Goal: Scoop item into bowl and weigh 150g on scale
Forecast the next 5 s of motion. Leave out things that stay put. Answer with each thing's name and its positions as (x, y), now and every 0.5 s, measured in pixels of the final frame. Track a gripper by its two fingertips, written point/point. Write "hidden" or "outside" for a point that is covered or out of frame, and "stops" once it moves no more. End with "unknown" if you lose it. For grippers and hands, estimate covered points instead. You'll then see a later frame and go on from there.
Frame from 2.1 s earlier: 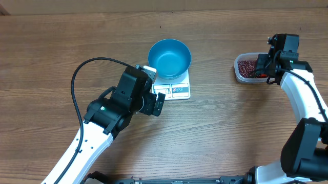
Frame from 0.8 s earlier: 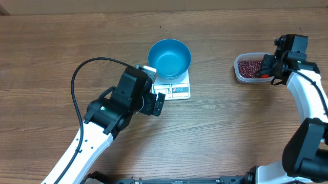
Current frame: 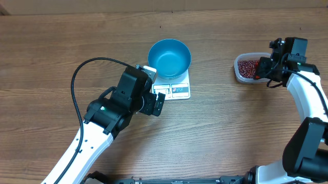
robot's right gripper: (259, 68)/(259, 68) (257, 68)/(257, 68) (255, 69)/(255, 69) (258, 68)/(258, 68) (261, 69)/(261, 69) (260, 68)/(260, 68) (261, 67)/(261, 67) (264, 66)/(264, 66) (261, 68)/(261, 68) (264, 68)/(264, 68) (270, 68)/(270, 68)

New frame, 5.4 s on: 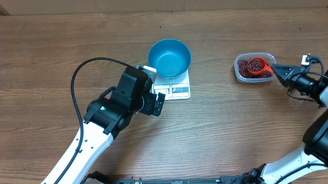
red measuring scoop: (259, 66) (257, 63) (247, 62) (234, 61) (213, 58) (192, 55) (182, 52) (182, 49) (181, 45) (181, 36) (181, 31)
robot's right gripper: (272, 67)/(272, 67) (277, 65)/(277, 65) (269, 64)/(269, 64) (241, 60)/(241, 60) (213, 53)/(213, 53) (197, 51)/(197, 51) (191, 50)/(191, 50) (192, 49)/(192, 49) (192, 46)/(192, 46) (192, 42)/(192, 42) (196, 32)/(196, 32)

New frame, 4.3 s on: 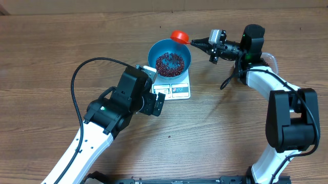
red measuring scoop: (181, 38) (181, 32) (182, 31) (204, 26) (229, 32) (247, 46) (265, 61) (269, 68) (265, 70) (262, 71) (259, 71)
robot's right gripper: (192, 42)/(192, 42) (193, 36)/(193, 36) (196, 32)/(196, 32) (219, 24)/(219, 24) (253, 26)/(253, 26) (269, 43)/(269, 43) (280, 58)/(280, 58) (274, 64)/(274, 64) (268, 67)/(268, 67) (266, 67)/(266, 67) (263, 68)/(263, 68)

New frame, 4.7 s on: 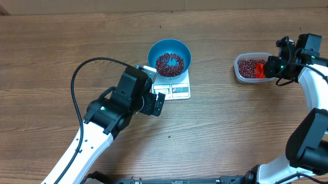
red measuring scoop: (261, 71) (258, 71) (256, 71) (254, 71) (252, 71) (251, 71) (249, 70) (249, 70) (252, 70) stops
robot's right gripper: (265, 68)/(265, 68) (260, 69)/(260, 69) (255, 70)/(255, 70) (254, 71)/(254, 71) (252, 71)/(252, 71) (252, 70)/(252, 70) (251, 70)/(251, 70) (250, 69)/(250, 69) (259, 71)/(259, 71) stops

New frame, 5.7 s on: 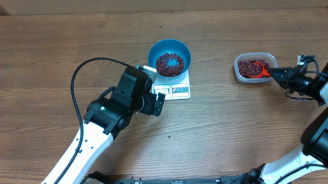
red measuring scoop: (258, 70) (256, 68) (255, 66) (252, 65) (237, 66) (212, 69) (199, 70) (192, 66) (188, 59) (184, 52) (181, 47)
robot's right gripper: (269, 71)/(269, 71) (268, 68)/(268, 68) (268, 66)/(268, 66) (267, 67)/(267, 67) (246, 66)/(246, 66) (224, 67)/(224, 67) (211, 67)/(211, 67) (203, 62)/(203, 62) (192, 57)/(192, 57) (191, 47)/(191, 47) (191, 45)/(191, 45)

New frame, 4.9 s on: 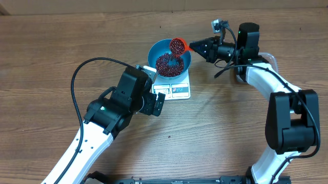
robot's right gripper: (191, 45)/(191, 45) (191, 48)/(191, 48) (191, 48)/(191, 48) (189, 48)/(189, 48) (189, 49)/(189, 49) (189, 49)/(189, 49) (188, 54)/(188, 54) (188, 49)/(188, 49) stops

